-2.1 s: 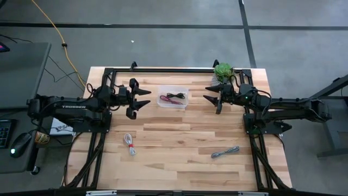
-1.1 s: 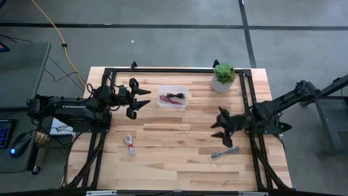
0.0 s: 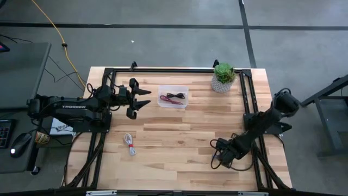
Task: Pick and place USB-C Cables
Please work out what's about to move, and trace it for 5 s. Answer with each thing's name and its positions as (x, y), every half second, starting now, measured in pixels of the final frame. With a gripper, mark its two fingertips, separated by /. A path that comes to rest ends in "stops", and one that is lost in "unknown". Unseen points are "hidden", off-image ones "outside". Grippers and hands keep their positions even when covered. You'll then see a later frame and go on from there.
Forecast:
gray coiled cable: (225, 152) hidden hidden (194, 131) (171, 94) (171, 95) (172, 97) stops
robot's right gripper: (226, 157)/(229, 150) (226, 155)/(228, 149) (226, 152)/(226, 151) (194, 132)/(194, 132) (175, 92)/(175, 92) (172, 95)/(172, 95) (173, 98)/(174, 97) (174, 100)/(174, 97) (180, 97)/(181, 91) (188, 96)/(190, 89) (202, 98)/(204, 91)

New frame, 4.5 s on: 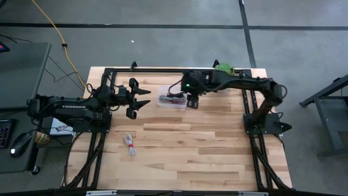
white cable with red tie: (130, 144) (130, 144) (130, 144) (130, 144) (130, 144) (130, 144) (130, 144) hidden hidden hidden (156, 108)
robot's left gripper: (151, 92)/(150, 100) (151, 93)/(151, 100) (151, 92)/(151, 100) (151, 95)/(151, 103) (155, 106)/(154, 114) (151, 127)/(147, 134) (140, 144)/(135, 150) (131, 145)/(126, 150) (133, 143)/(128, 146) (138, 141)/(138, 142) (159, 122)/(159, 122)
robot's right gripper: (188, 97)/(189, 90) (202, 97)/(204, 91) (208, 98)/(209, 91) (208, 97)/(209, 90) (208, 97)/(209, 90) (208, 97)/(209, 90) (207, 98)/(208, 91) stops

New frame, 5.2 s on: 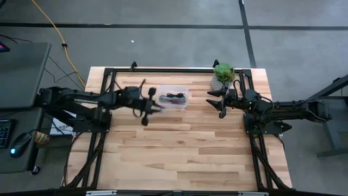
white cable with red tie: (156, 108) (175, 99) (171, 95) (171, 100) stops
robot's left gripper: (165, 111)/(165, 111) (178, 100)/(178, 100) (173, 91)/(173, 91) (171, 96)/(171, 96) (172, 98)/(171, 101) (170, 88)/(169, 96) (161, 87)/(161, 94) (148, 84)/(148, 90) (145, 101)/(145, 102) (140, 112)/(140, 112) (136, 112)/(136, 112)

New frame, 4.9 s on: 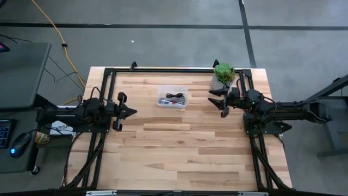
robot's right gripper: (208, 98)/(208, 92) (223, 98)/(223, 98) (220, 106)/(220, 106) (219, 113)/(219, 113) stops

